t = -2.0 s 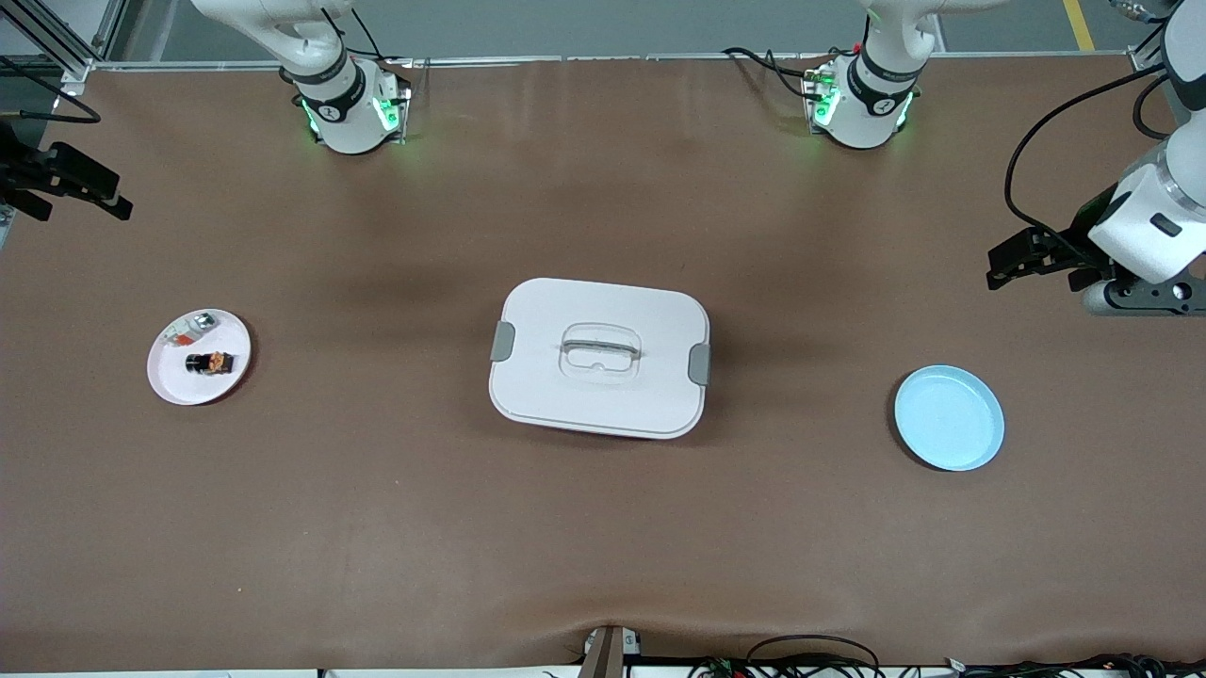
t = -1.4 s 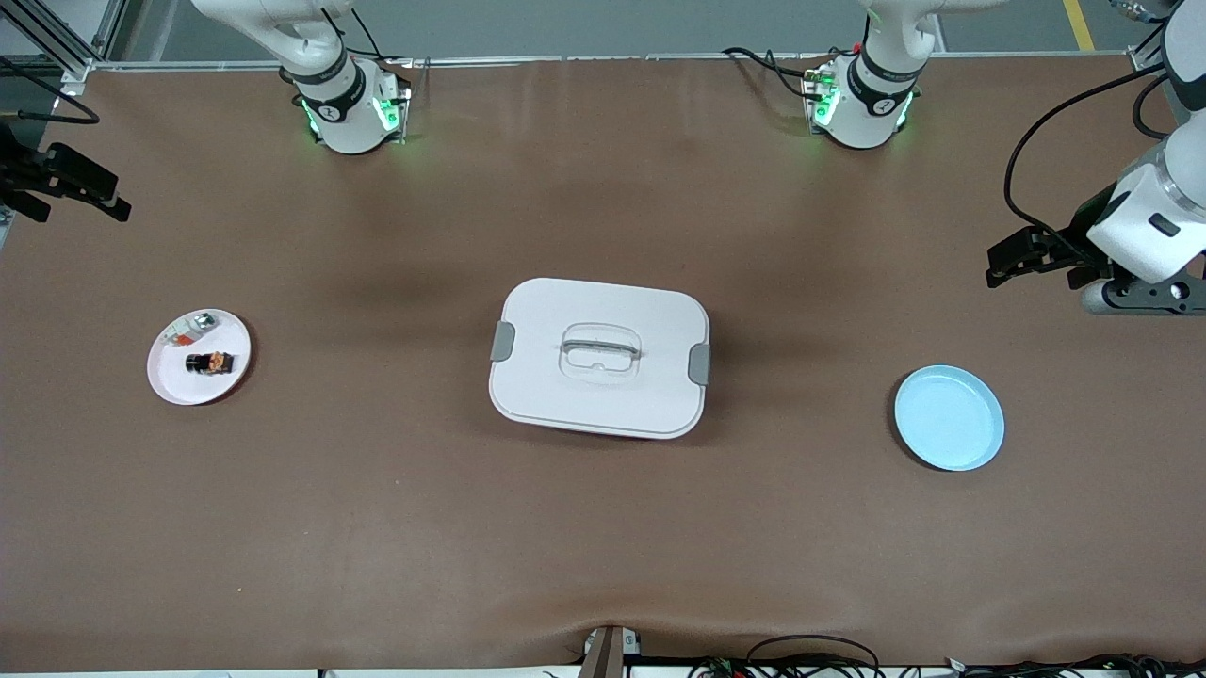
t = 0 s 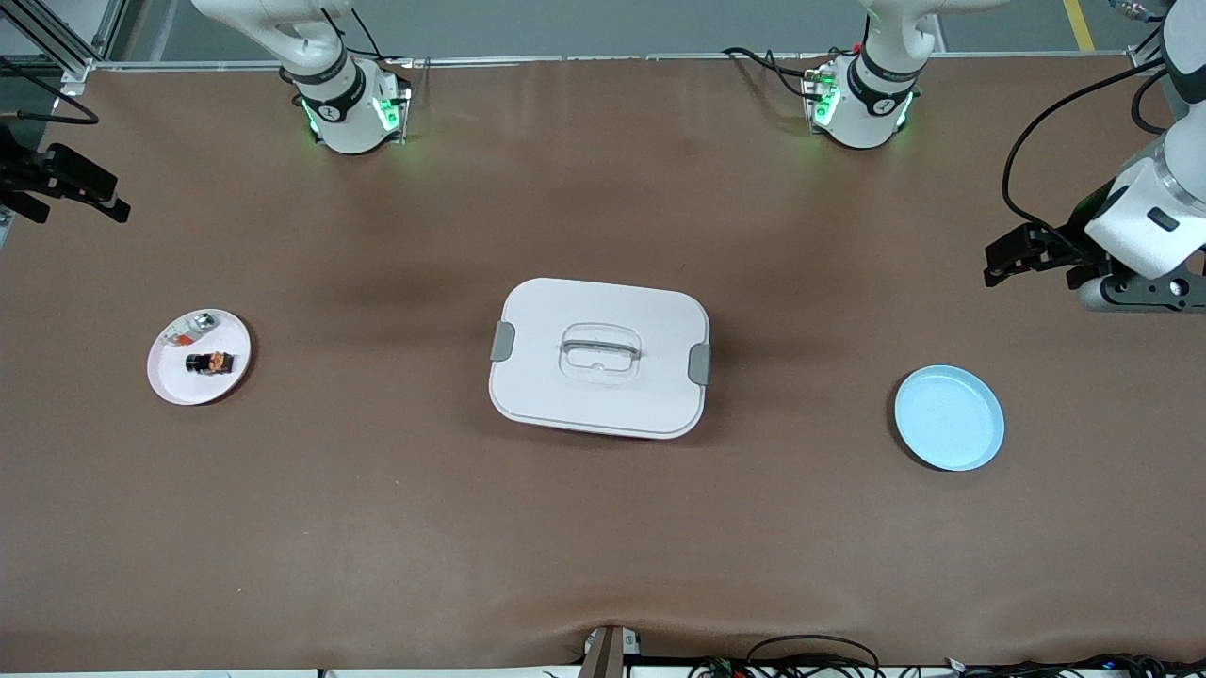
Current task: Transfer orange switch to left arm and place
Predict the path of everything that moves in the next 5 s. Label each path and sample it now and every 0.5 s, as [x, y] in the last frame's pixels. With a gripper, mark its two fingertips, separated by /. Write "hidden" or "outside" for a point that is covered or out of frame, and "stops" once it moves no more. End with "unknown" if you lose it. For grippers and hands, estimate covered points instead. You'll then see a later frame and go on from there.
robot's right gripper: [50, 216]/[124, 215] [50, 216]/[124, 216] [49, 216]/[124, 216] [46, 220]/[122, 219] [39, 224]/[116, 223] [35, 224]/[113, 225] [29, 228]/[105, 229] [58, 295]/[127, 296] [87, 328]/[148, 329] [112, 338]/[168, 337] [149, 357]/[200, 356]

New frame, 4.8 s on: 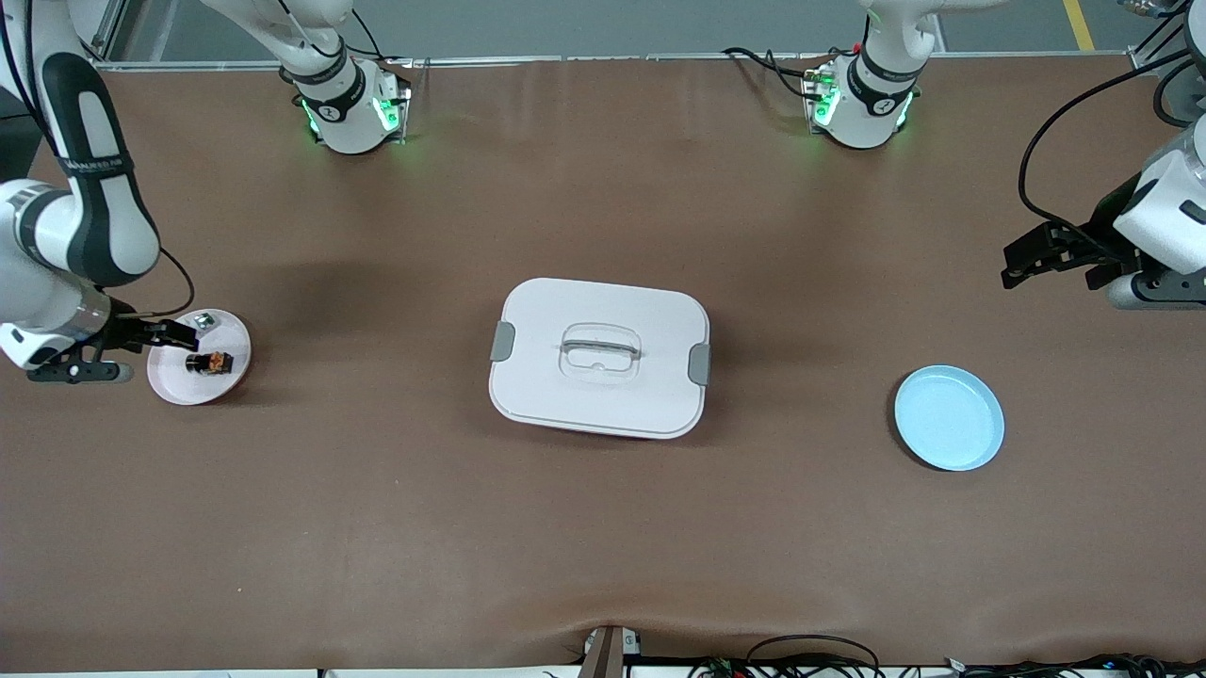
orange and black switch: [209, 363] [209, 363] [209, 363] [209, 363] [209, 363] [209, 363] [224, 358] [238, 353] [254, 348] [360, 337] [445, 345]
robot's left gripper: [1007, 282]/[1084, 283] [1008, 283]/[1085, 283] [1014, 282]/[1092, 283] [1014, 282]/[1092, 283] [1014, 283]/[1092, 283] [1013, 283]/[1092, 284] [1013, 283]/[1092, 284] [998, 276]/[1075, 282] [917, 253]/[970, 271] [815, 291]/[859, 304] [699, 319]/[748, 329]
robot's right gripper: [139, 348]/[192, 347] [156, 363]/[207, 361] [173, 366]/[222, 365] [180, 365]/[228, 363] [181, 364]/[228, 362] [185, 369]/[222, 367] [157, 372]/[195, 370] [173, 353]/[213, 360] [232, 337]/[268, 354] [347, 314]/[377, 344] [449, 292]/[470, 335]

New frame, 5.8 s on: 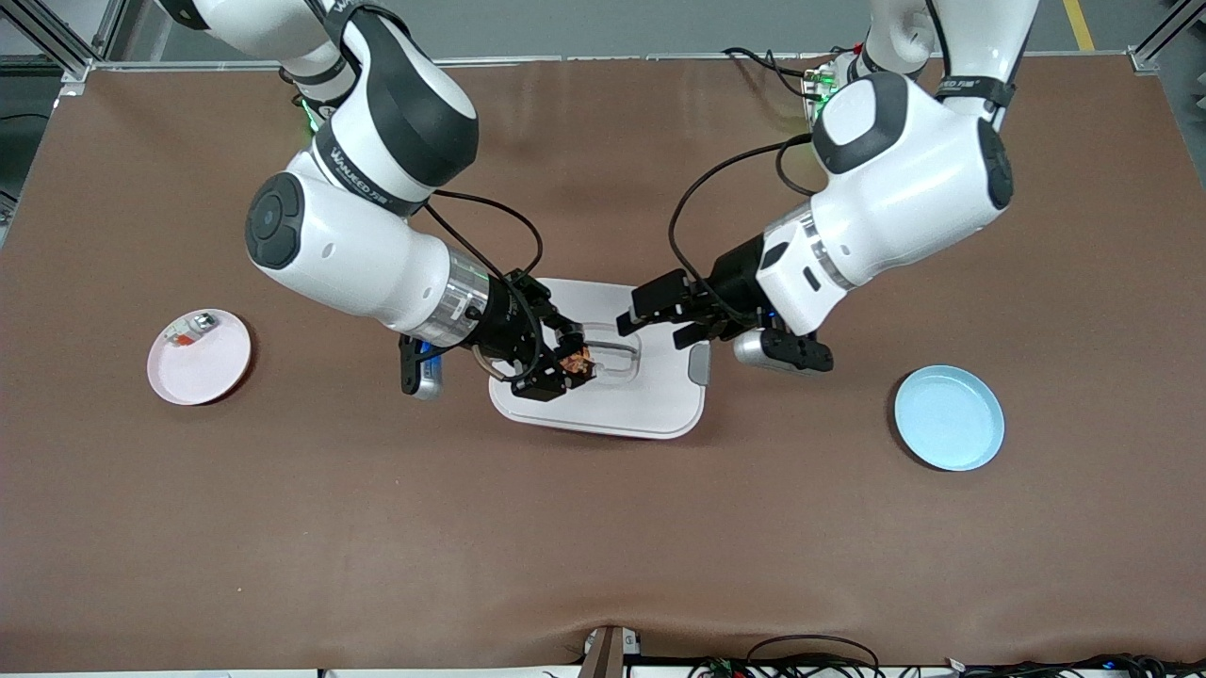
orange and black switch: [573, 362] [593, 360] [599, 360] [608, 360] [612, 360] [615, 363] [621, 374] [649, 373] [727, 349] [837, 323] [937, 313]
robot's left gripper: [621, 328]/[672, 340] [608, 343]/[661, 362] [599, 352]/[652, 372] [589, 351]/[642, 372] [590, 356]/[628, 372] [593, 360]/[613, 368] [599, 367]/[619, 374] [623, 369]/[642, 377] [699, 342]/[720, 351] [813, 313]/[835, 320] [924, 300]/[947, 305]
robot's right gripper: [570, 331]/[578, 380] [593, 325]/[599, 375] [598, 326]/[604, 376] [610, 327]/[615, 378] [611, 327]/[617, 378] [613, 330]/[619, 380] [599, 324]/[605, 392] [504, 328]/[527, 390] [352, 318]/[388, 368] [214, 308]/[271, 335] [114, 320]/[184, 325]

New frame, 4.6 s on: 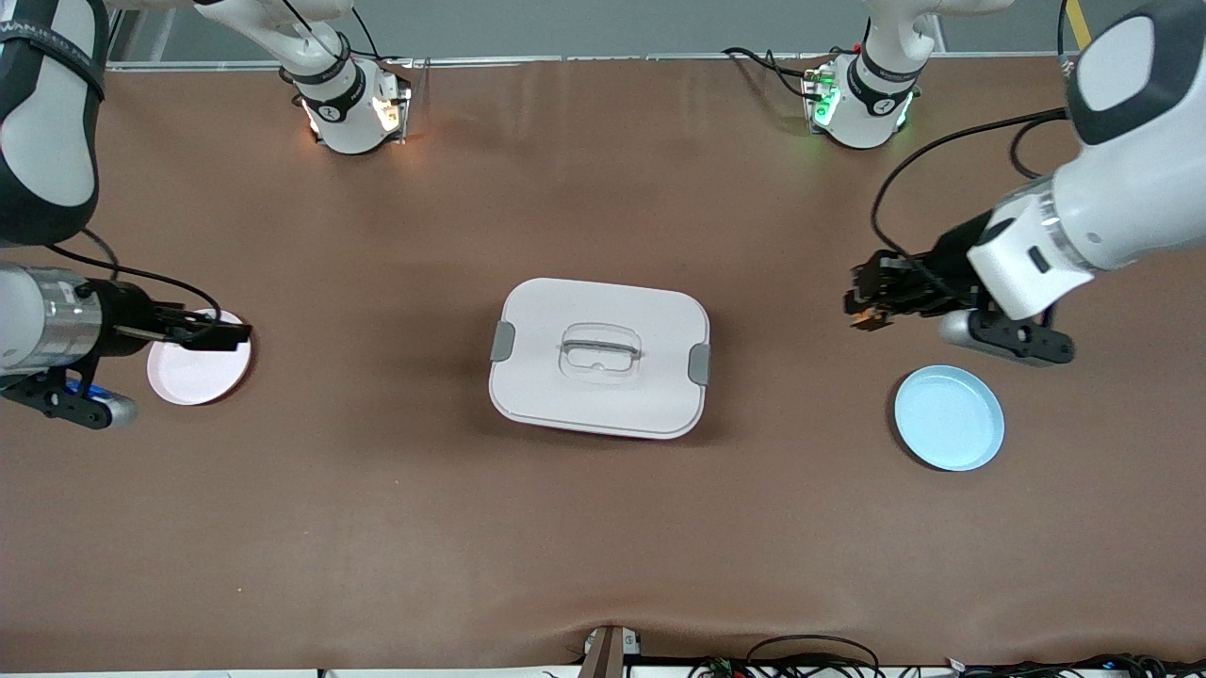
orange and black switch: [869, 316] [961, 312] [1045, 309] [1070, 314] [1062, 329] [1053, 353] [1047, 379] [1011, 386] [984, 400] [963, 409] [955, 409]
robot's left gripper: [846, 306]/[868, 313] [954, 297]/[978, 302] [1022, 300]/[1049, 302] [1047, 307]/[1076, 306] [1049, 333]/[1070, 319] [1091, 362]/[1098, 339] [1067, 401]/[1067, 378] [1020, 403]/[1020, 382] [992, 416]/[991, 396] [968, 427]/[967, 408] [959, 423]/[959, 405]
robot's right gripper: [184, 311]/[246, 331] [100, 320]/[170, 325] [82, 321]/[157, 327] [53, 311]/[130, 319] [37, 309]/[117, 317] [38, 297]/[119, 304] [50, 280]/[127, 286] [52, 271]/[130, 276] [55, 255]/[133, 260] [65, 245]/[142, 249] [78, 226]/[152, 230]

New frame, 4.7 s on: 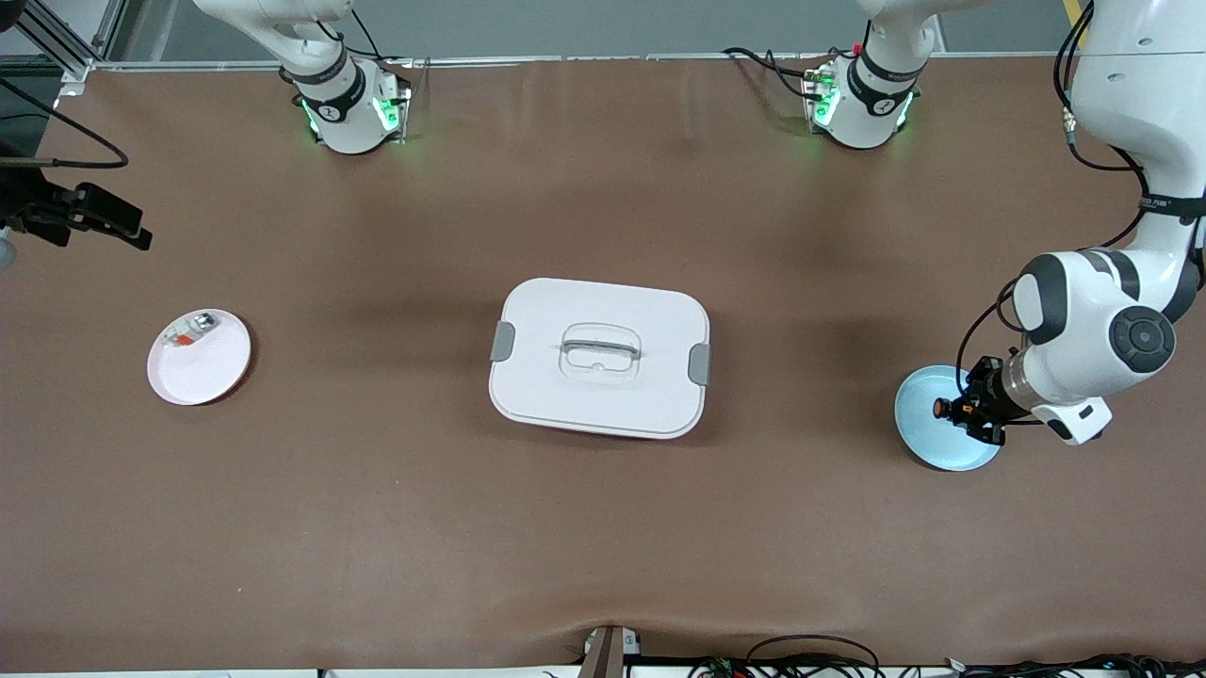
robot's left gripper: [960, 424]/[959, 405] [959, 425]/[958, 406] [957, 423]/[956, 405] [956, 421]/[956, 403] [956, 421]/[955, 403] [957, 422]/[956, 404] [964, 435]/[960, 398] [976, 454]/[968, 404] [961, 464]/[970, 416] [949, 464]/[986, 435] [952, 468]/[1002, 454]
robot's right gripper: [71, 238]/[147, 241] [80, 222]/[153, 227] [78, 225]/[151, 230] [77, 224]/[151, 229] [75, 221]/[149, 226] [75, 220]/[148, 225] [71, 220]/[144, 226] [66, 224]/[139, 230] [55, 224]/[128, 232] stops

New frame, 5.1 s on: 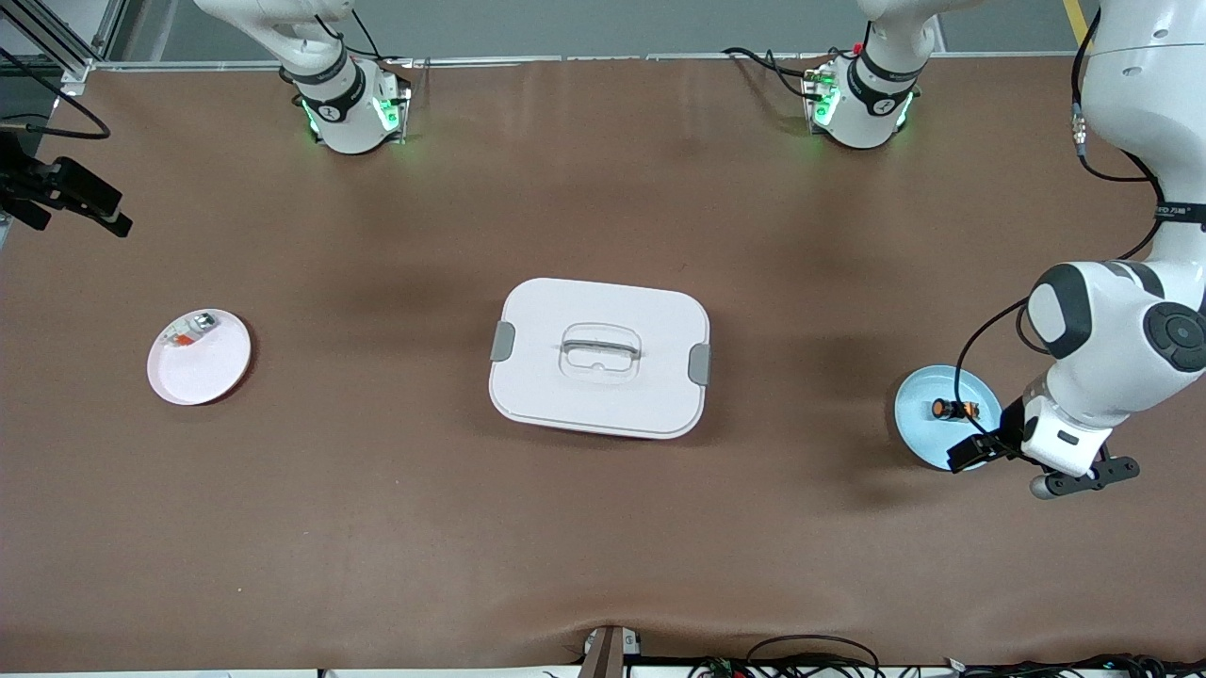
robot's left gripper: [954, 468]/[1005, 455] [998, 449]/[1056, 441] [1032, 414]/[1097, 405] [1059, 377]/[1132, 369] [1056, 375]/[1130, 369] [1049, 375]/[1125, 369] [1051, 374]/[1127, 369] [1044, 370]/[1117, 364] [1052, 304]/[1129, 299] [1026, 292]/[1104, 289] [1022, 294]/[1099, 292]

